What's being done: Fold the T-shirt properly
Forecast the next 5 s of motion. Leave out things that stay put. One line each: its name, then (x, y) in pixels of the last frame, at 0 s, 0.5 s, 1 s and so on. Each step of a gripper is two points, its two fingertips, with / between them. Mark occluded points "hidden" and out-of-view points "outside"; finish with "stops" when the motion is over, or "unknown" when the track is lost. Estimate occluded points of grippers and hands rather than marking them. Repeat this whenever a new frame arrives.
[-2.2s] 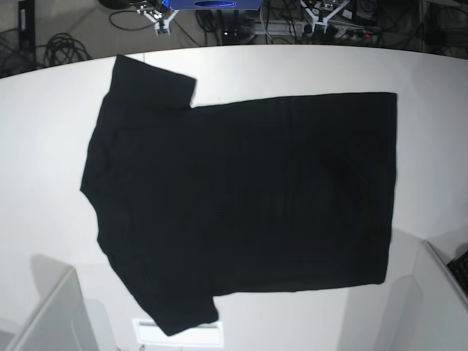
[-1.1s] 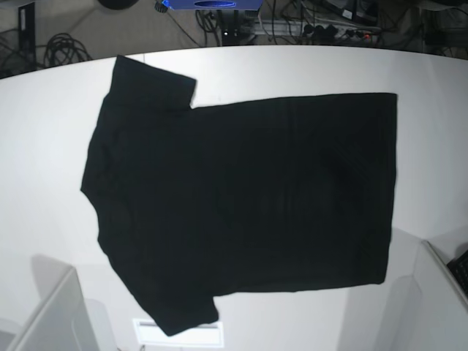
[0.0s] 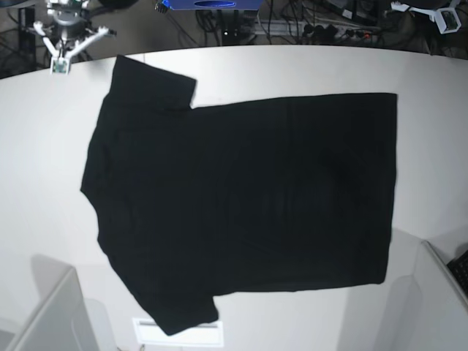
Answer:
black T-shirt: (233, 193) (233, 193) (233, 193) (233, 193) (233, 193) (233, 193) (233, 193) (232, 184) (231, 174) (233, 183) (234, 192)
robot's left gripper: (432, 52)/(432, 52) (439, 94)/(439, 94) (434, 100)/(412, 104) (434, 90)/(415, 96) (421, 90)/(403, 96) (400, 107)/(384, 114) (384, 114)/(379, 116) (382, 104)/(381, 104) (384, 93)/(384, 93) (389, 111)/(388, 111) (386, 135)/(385, 135)
robot's right gripper: (71, 60)/(71, 60) (127, 109)/(116, 109) (98, 108)/(84, 101) (124, 103)/(111, 98) (123, 94)/(123, 94) (123, 93)/(122, 93) (123, 93)/(122, 93) (119, 83)/(119, 83) (117, 68)/(117, 68) (109, 94)/(109, 94) (109, 126)/(109, 126)

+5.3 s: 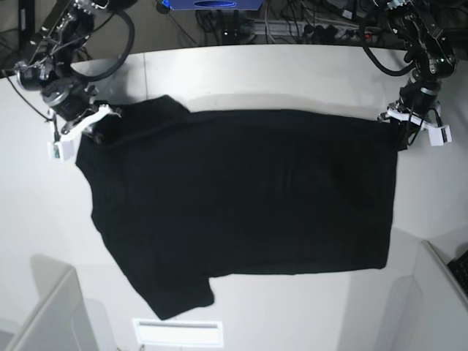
black T-shirt: (235, 197) (237, 211) stops
robot's left gripper: (393, 148)/(392, 148) (396, 163)/(396, 163) (401, 175)/(401, 176) (397, 178)/(396, 178) (388, 188)/(388, 188) (391, 198)/(381, 203) (436, 164)/(417, 183) (424, 135)/(408, 155) (405, 148)/(393, 169) (394, 160)/(384, 178) (387, 157)/(387, 158)
robot's right gripper: (107, 146)/(107, 146) (104, 177)/(104, 177) (116, 192)/(116, 191) (133, 216)/(133, 216) (136, 200)/(136, 200) (119, 209)/(105, 206) (70, 178)/(57, 169) (100, 156)/(86, 142) (109, 168)/(98, 153) (105, 169)/(97, 156) (100, 156)/(100, 155)

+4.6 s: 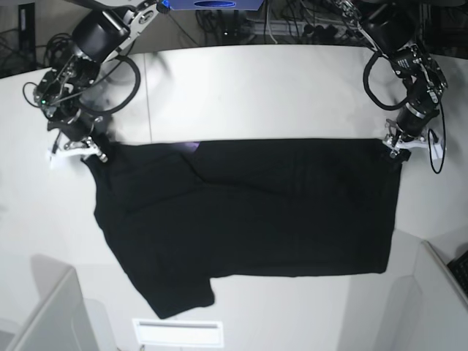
black T-shirt: (237, 213) (237, 206) (240, 180) (242, 156) (243, 142) stops
robot's left gripper: (391, 160)/(384, 172) (389, 155)/(389, 155) (399, 127)/(398, 127) (400, 100)/(399, 101) (400, 92)/(399, 92) (400, 88)/(399, 88) (450, 91)/(429, 105) outside/(463, 170) (428, 207)/(428, 207) (429, 197)/(429, 197) (437, 189)/(414, 192)
robot's right gripper: (104, 164)/(99, 157) (99, 149)/(99, 149) (92, 129)/(92, 128) (95, 98)/(95, 98) (94, 84)/(93, 83) (100, 84)/(91, 77) (65, 98)/(54, 88) (86, 171)/(73, 164) (127, 222)/(109, 215) (131, 240)/(114, 227) (148, 235)/(129, 226)

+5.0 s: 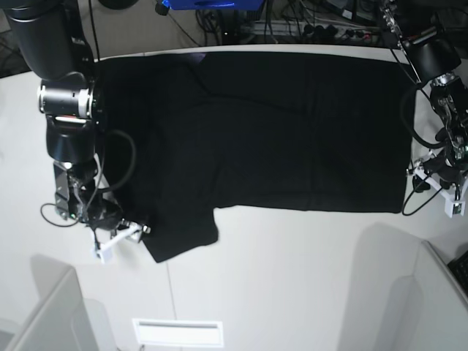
black T-shirt: (244, 139) (244, 139) (244, 139) (244, 139) (244, 139) (244, 139) (244, 138) (244, 136) (244, 133) (246, 127) (247, 122)
robot's left gripper: (437, 188)/(415, 190) (433, 201)/(404, 210) (417, 205)/(391, 215) (403, 211)/(376, 222) (391, 208)/(384, 211) (388, 207)/(387, 207) (393, 212)/(392, 212) (391, 213)/(390, 214) (404, 205)/(403, 205) (410, 203)/(409, 203) (410, 198)/(409, 198)
robot's right gripper: (148, 235)/(129, 226) (140, 225)/(139, 225) (140, 224)/(139, 224) (140, 224)/(139, 223) (139, 221)/(139, 221) (140, 221)/(140, 221) (139, 230)/(139, 230) (130, 226)/(129, 226) (125, 212)/(124, 212) (124, 199)/(123, 198) (117, 188)/(116, 188)

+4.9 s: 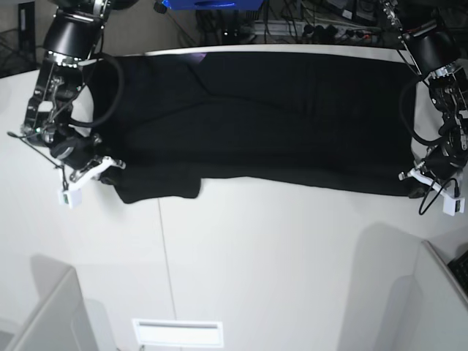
black T-shirt: (247, 122) (247, 120) (249, 113) (249, 105) (247, 100) (247, 99) (248, 99) (249, 99) (249, 112) (247, 138) (246, 148)
robot's left gripper: (410, 198)/(409, 198) (413, 188)/(412, 188) (417, 179)/(416, 179) (414, 166)/(413, 166) (418, 141)/(417, 141) (414, 123)/(413, 123) (435, 130)/(410, 128) (412, 120)/(412, 120) (399, 113)/(399, 113) (398, 149)/(398, 149) (432, 185)/(432, 185)
robot's right gripper: (114, 188)/(114, 188) (108, 181)/(107, 180) (108, 173)/(107, 173) (100, 151)/(99, 151) (102, 131)/(101, 131) (104, 117)/(104, 117) (102, 120)/(89, 117) (122, 119)/(122, 119) (123, 122)/(123, 122) (119, 160)/(119, 160) (110, 188)/(110, 188)

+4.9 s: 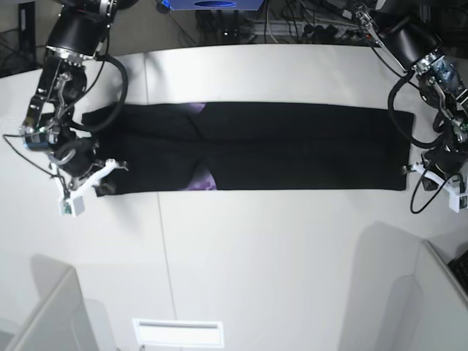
black T-shirt: (246, 148) (246, 148) (246, 148) (249, 147) (272, 148) (263, 148) (251, 148) (241, 148) (237, 148) stops
robot's left gripper: (424, 185)/(424, 185) (451, 149)/(440, 153) (419, 151)/(393, 165) (397, 156)/(396, 158) (426, 158)/(424, 159) (395, 163)/(392, 163) (347, 166)/(345, 166) (306, 169)/(303, 169) (274, 163)/(272, 163) (273, 160)/(270, 160) (271, 167)/(247, 166)
robot's right gripper: (111, 193)/(111, 193) (115, 145)/(115, 145) (116, 140)/(116, 140) (116, 138)/(116, 138) (119, 140)/(119, 140) stops

